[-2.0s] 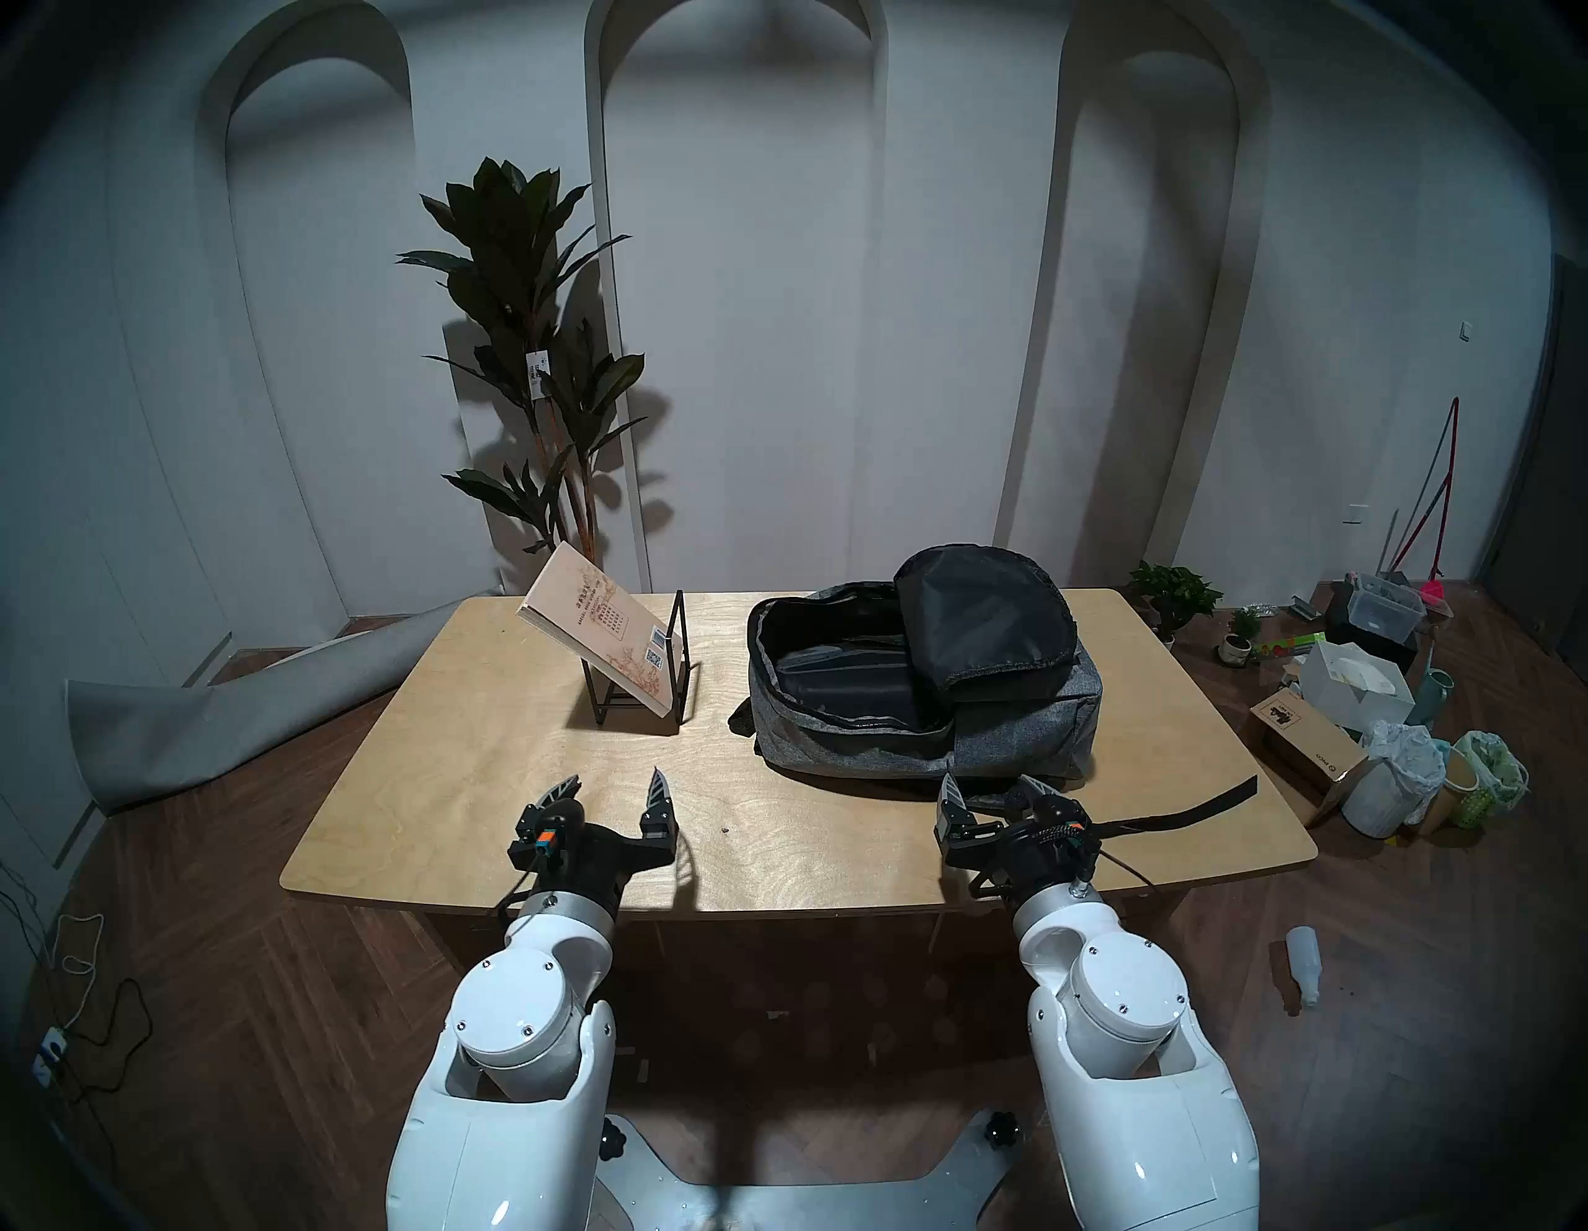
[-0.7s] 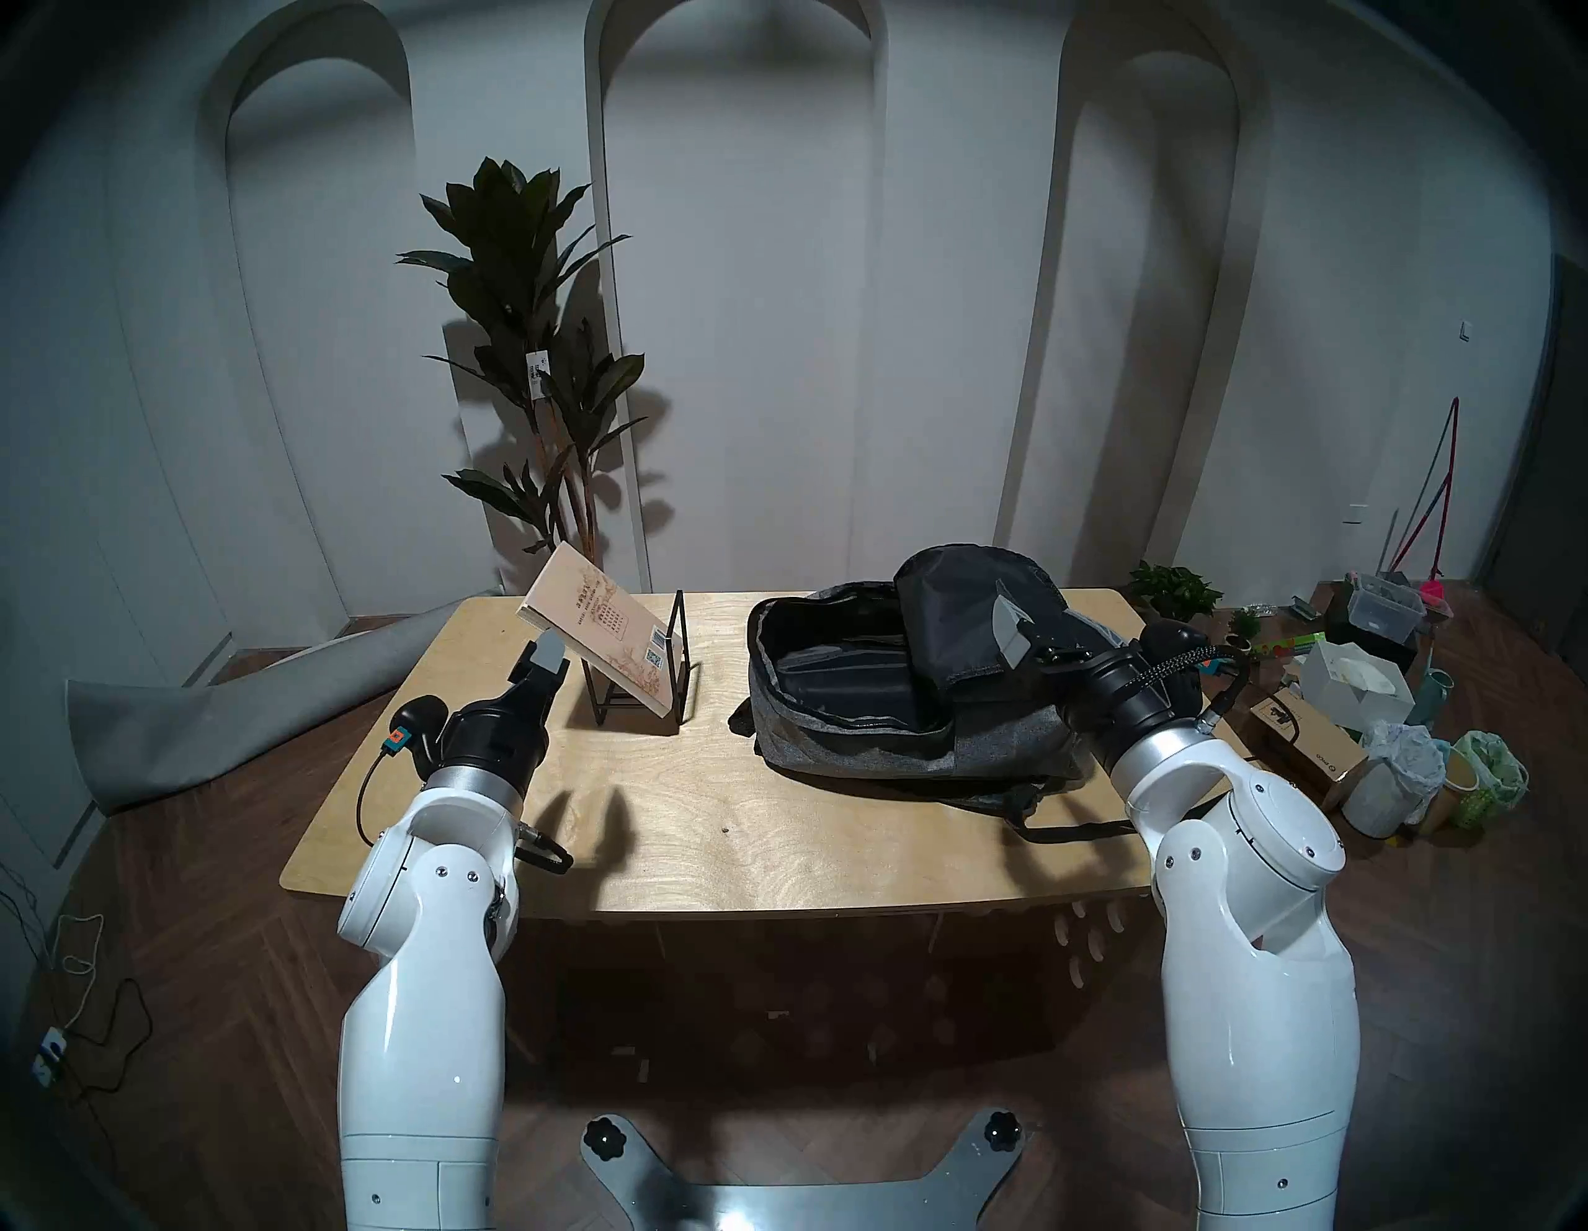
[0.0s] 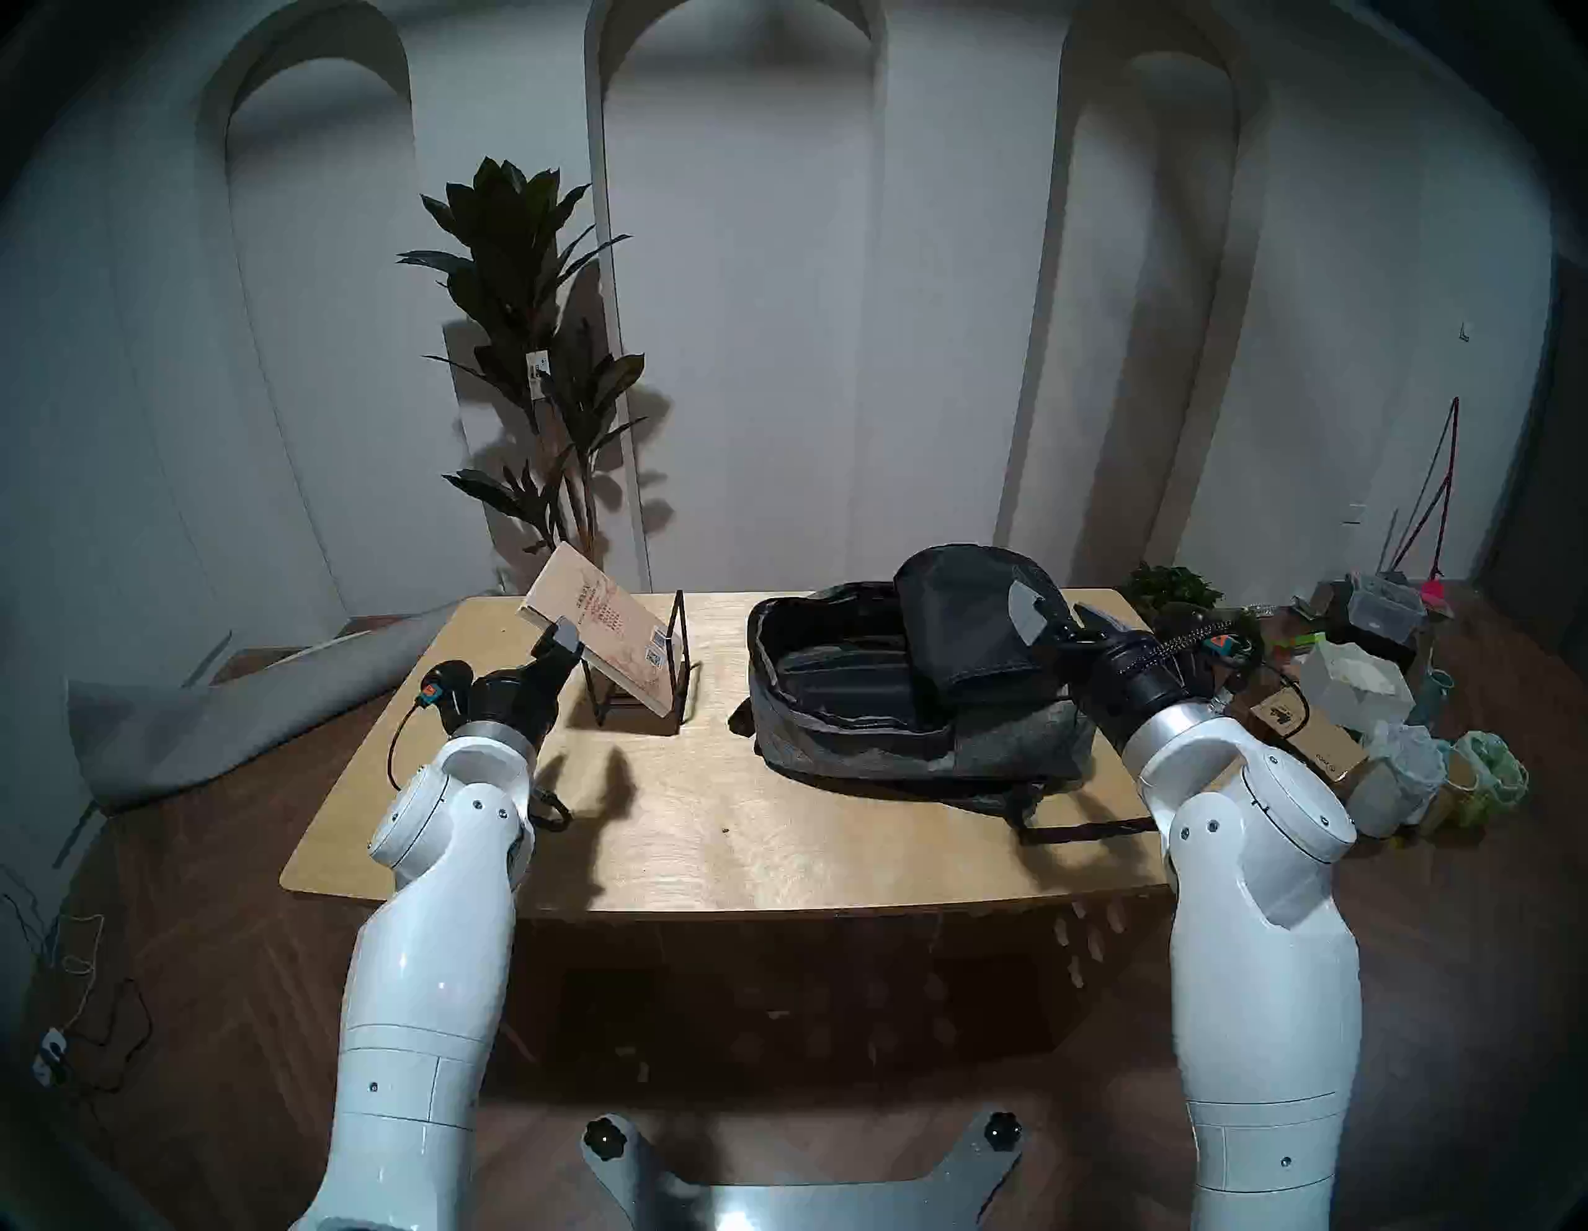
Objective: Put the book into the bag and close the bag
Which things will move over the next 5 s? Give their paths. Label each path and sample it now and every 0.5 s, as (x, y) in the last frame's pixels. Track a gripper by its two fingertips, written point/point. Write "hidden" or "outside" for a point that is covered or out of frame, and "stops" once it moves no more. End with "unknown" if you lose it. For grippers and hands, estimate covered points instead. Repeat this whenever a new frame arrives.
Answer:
tan book: (600, 630) (600, 630) (600, 630) (598, 628) (595, 622) (594, 602) (593, 583) (573, 546) (591, 506) (639, 520) (688, 535)
robot's left gripper: (516, 667)/(557, 623) (514, 647)/(557, 607) (518, 635)/(559, 595) (525, 619)/(554, 588) (539, 591)/(545, 584) (546, 575)/(552, 568) (549, 545)/(553, 537) (516, 505)/(521, 495) (531, 460)/(536, 450) (602, 458)/(607, 447) (650, 468)/(655, 457)
robot's right gripper: (1065, 601)/(1006, 583) (1070, 592)/(1011, 571) (1071, 588)/(1012, 565) (1070, 586)/(1011, 563) (1074, 587)/(1013, 563) (1084, 587)/(1025, 562) (1088, 587)/(1029, 561) (1094, 582)/(1035, 556) (1120, 568)/(1058, 546) (1214, 543)/(1151, 521) (1223, 570)/(1170, 554)

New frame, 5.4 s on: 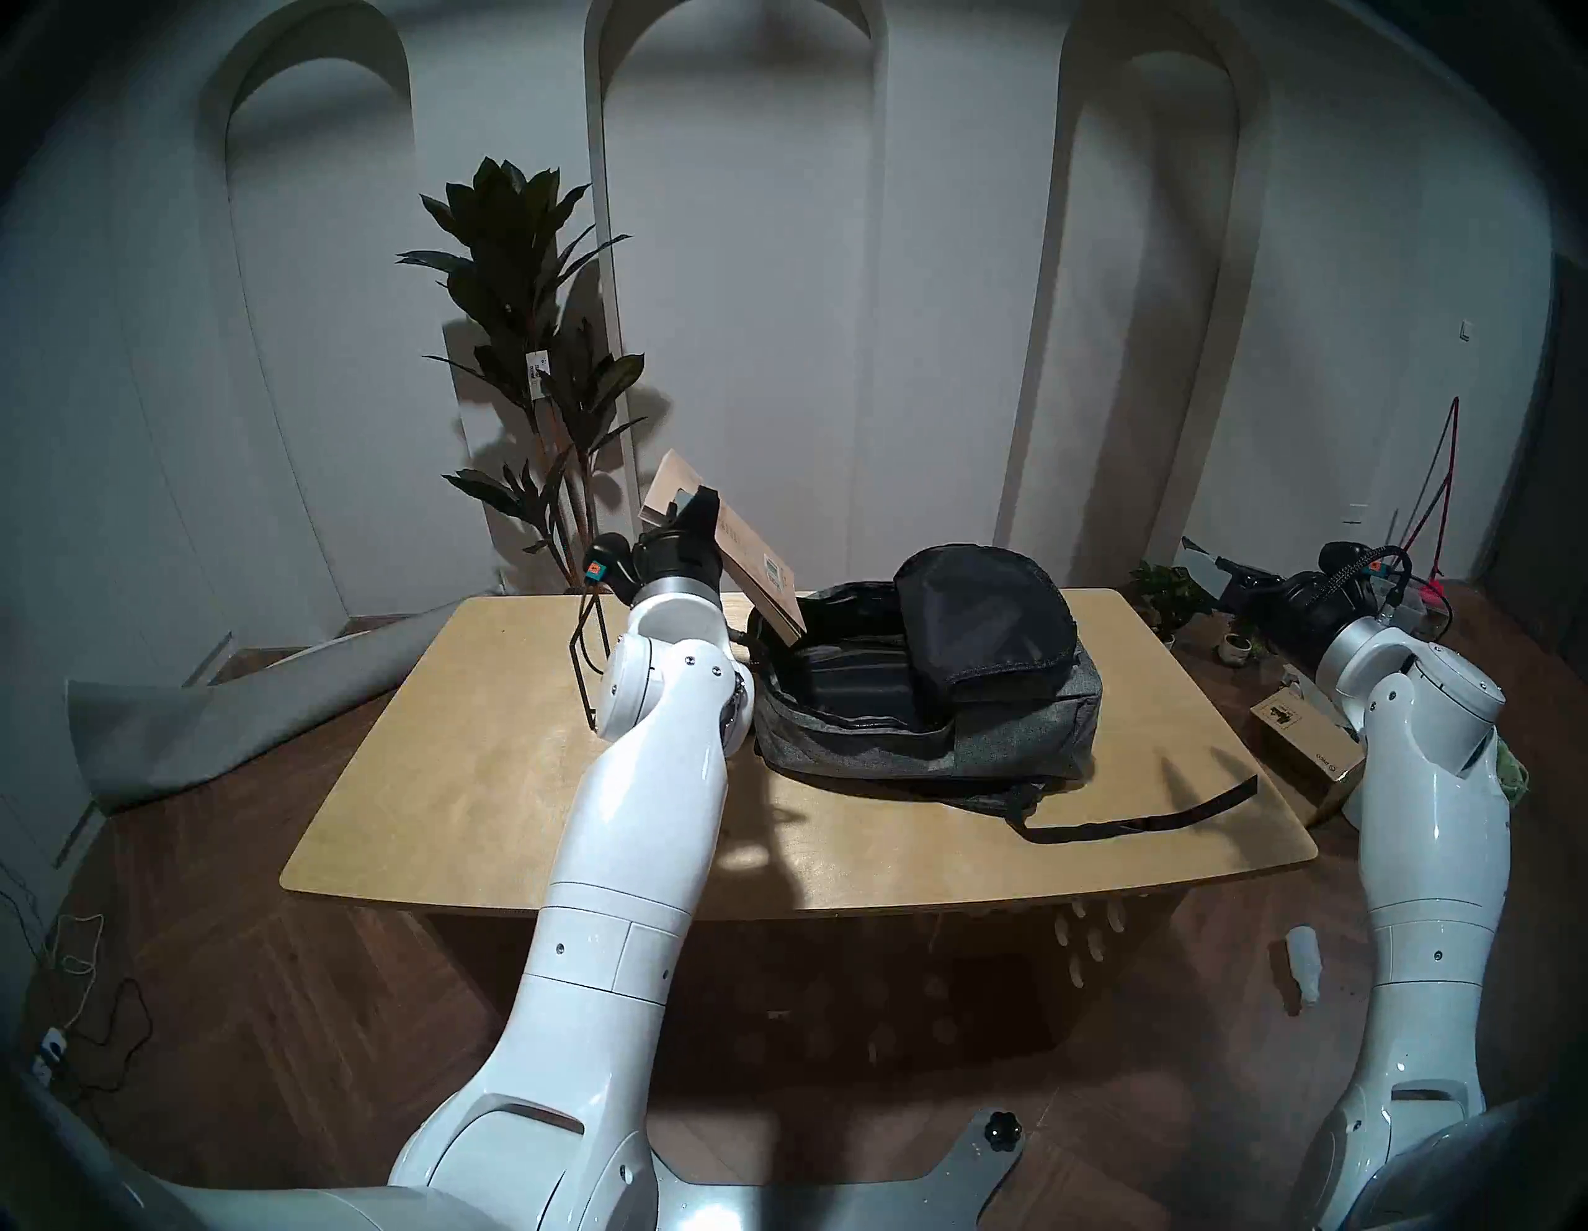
tan book: (727, 546) (756, 571) (787, 602) (811, 613) (828, 630) (847, 643) (865, 655) (876, 668) (876, 680) (871, 687) (865, 695)
robot's left gripper: (670, 506)/(674, 496) (704, 531)/(709, 521) (731, 563)/(735, 554) (758, 571)/(763, 562) (778, 590)/(782, 581) (798, 603)/(802, 594) (825, 614)/(829, 605) (836, 631)/(841, 622) (825, 654)/(869, 609) (830, 621)/(896, 600) (828, 578)/(902, 571)
robot's right gripper: (1225, 558)/(1175, 548) (1193, 551)/(1143, 555) (1202, 541)/(1153, 547) (1208, 541)/(1157, 546) (1199, 527)/(1147, 534) (1189, 516)/(1136, 523) (1191, 507)/(1137, 514) (1186, 496)/(1133, 501) (1176, 493)/(1122, 497) (1170, 493)/(1117, 495) (1162, 492)/(1110, 493)

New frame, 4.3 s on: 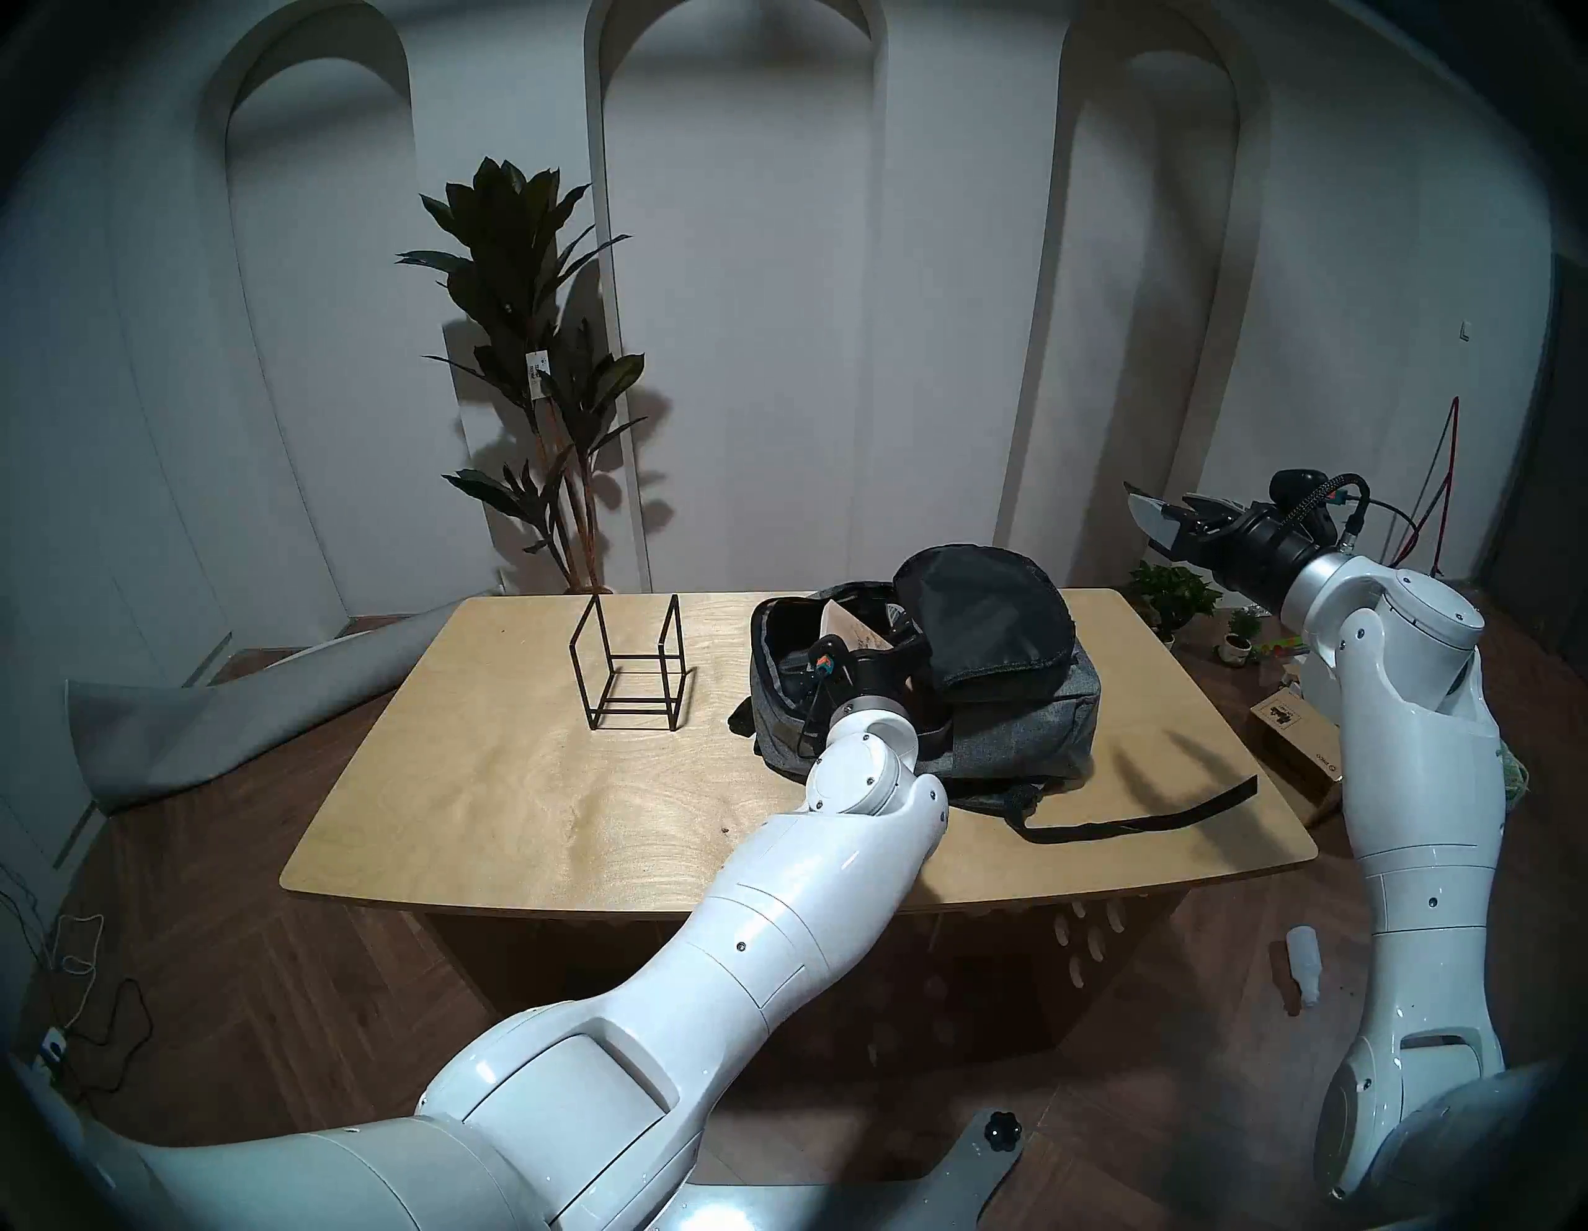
robot's left gripper: (826, 641)/(883, 608) (835, 592)/(908, 581) (803, 548)/(879, 536) (719, 471)/(798, 444) (653, 479)/(733, 457) (638, 487)/(720, 479) (662, 514)/(743, 522) (670, 561)/(742, 566) (665, 586)/(734, 590) stops
robot's right gripper: (1172, 493)/(1119, 495) (1166, 492)/(1114, 494) (1154, 504)/(1101, 505) (1171, 570)/(1119, 566) (1149, 635)/(1099, 626) (1127, 652)/(1079, 638) (1130, 623)/(1084, 602) (1115, 621)/(1071, 594) (1082, 615)/(1038, 585) (1083, 617)/(1040, 583) (1057, 622)/(1015, 588)

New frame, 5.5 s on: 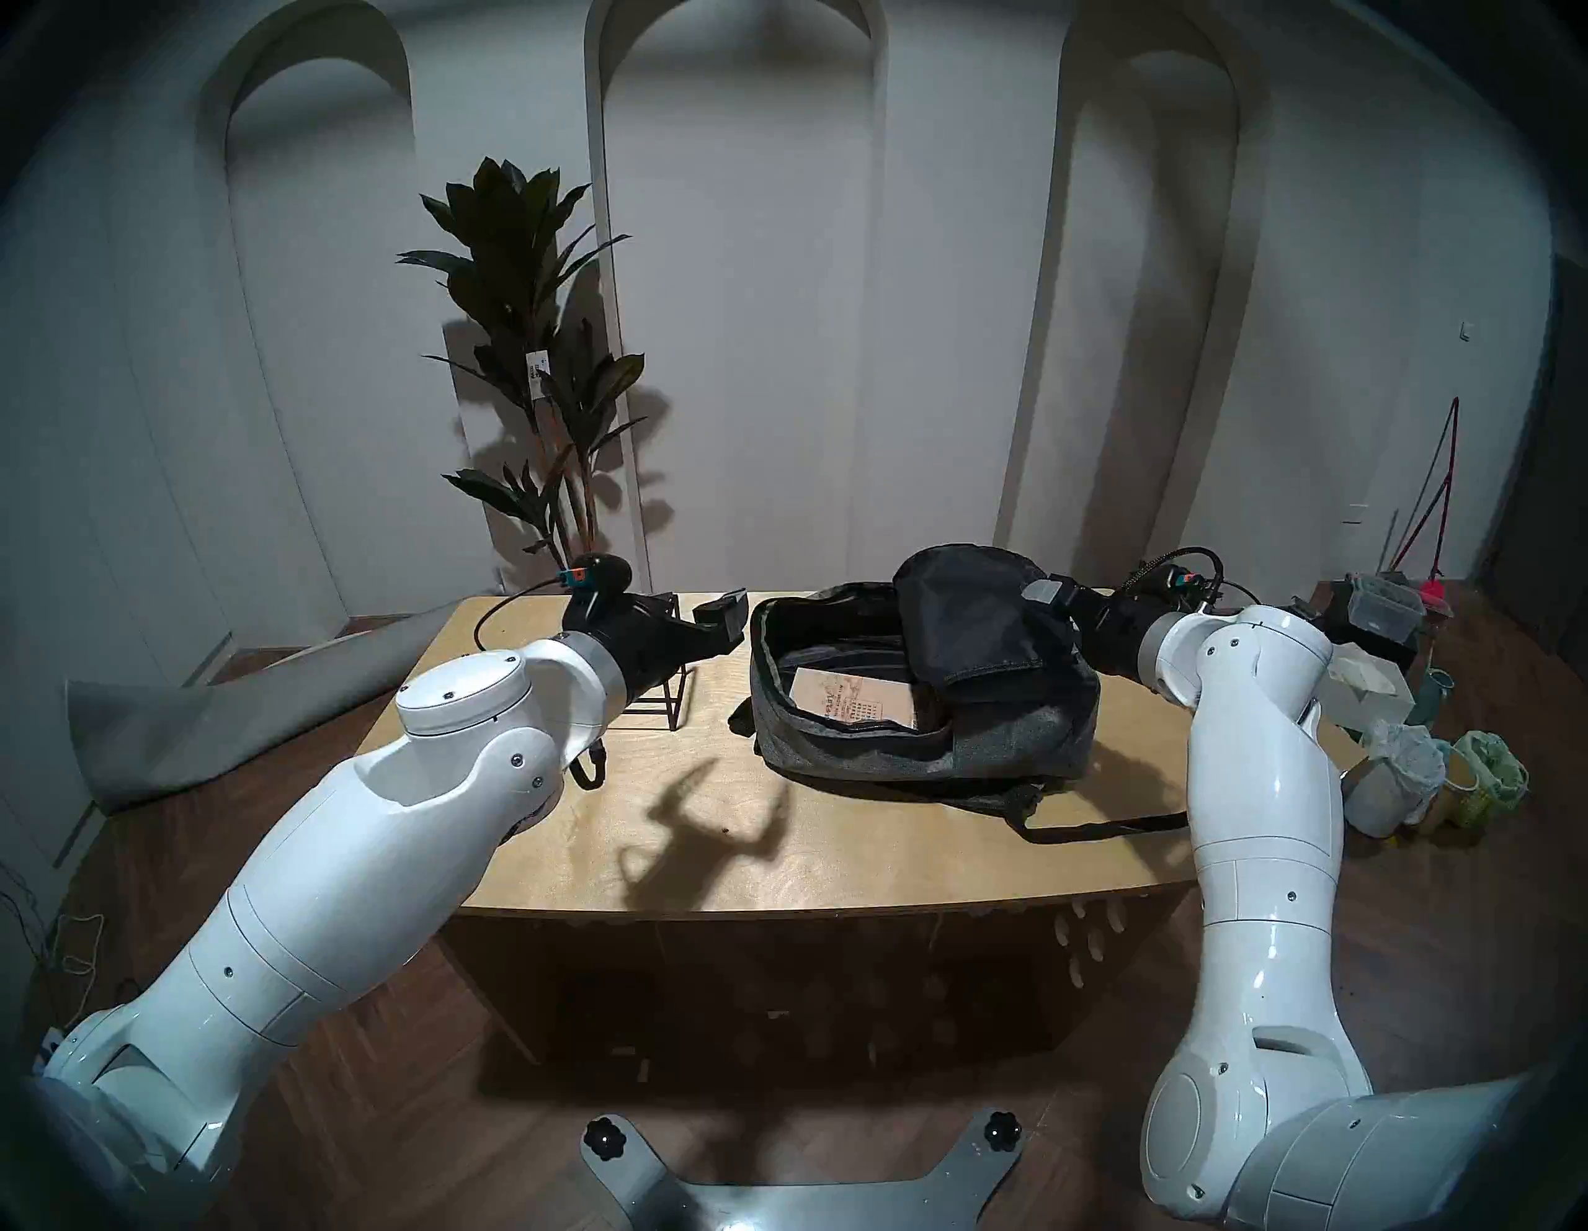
robot's left gripper: (667, 596)/(736, 595) (666, 597)/(735, 596) (657, 596)/(726, 595) (656, 596)/(724, 594) (641, 598)/(709, 594) (611, 601)/(677, 594) (577, 602)/(640, 592) (528, 593)/(589, 579) (483, 517)/(546, 507) (431, 533)/(504, 531) (433, 546)/(510, 552)
robot's right gripper: (1057, 626)/(1014, 591) (1038, 620)/(996, 587) (1036, 608)/(994, 574) (1032, 596)/(990, 563) (989, 594)/(945, 562) (921, 570)/(914, 566) (860, 579)/(817, 562) (764, 594)/(704, 582) (820, 524)/(757, 512) (865, 549)/(800, 541) (902, 558)/(836, 550)

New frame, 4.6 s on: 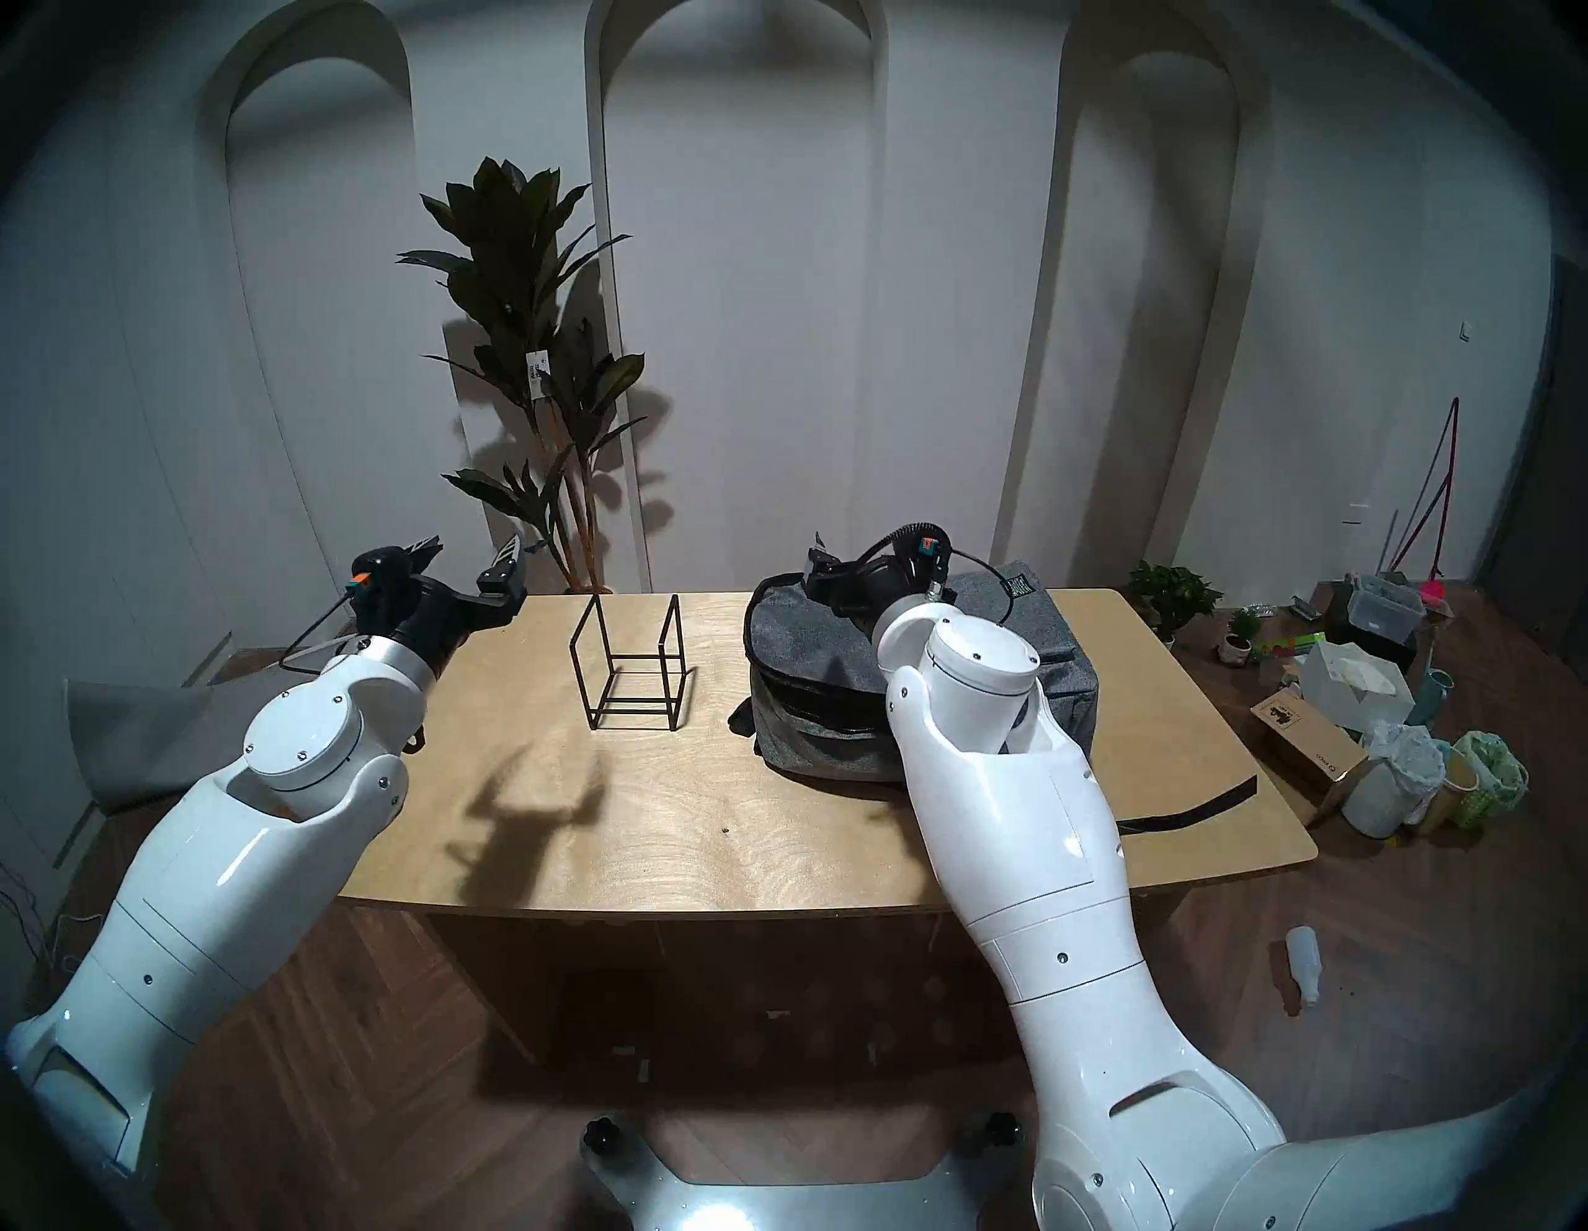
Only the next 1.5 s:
robot's right gripper: (872, 554)/(806, 546) (908, 562)/(842, 554) (899, 568)/(840, 557) (901, 551)/(841, 541)

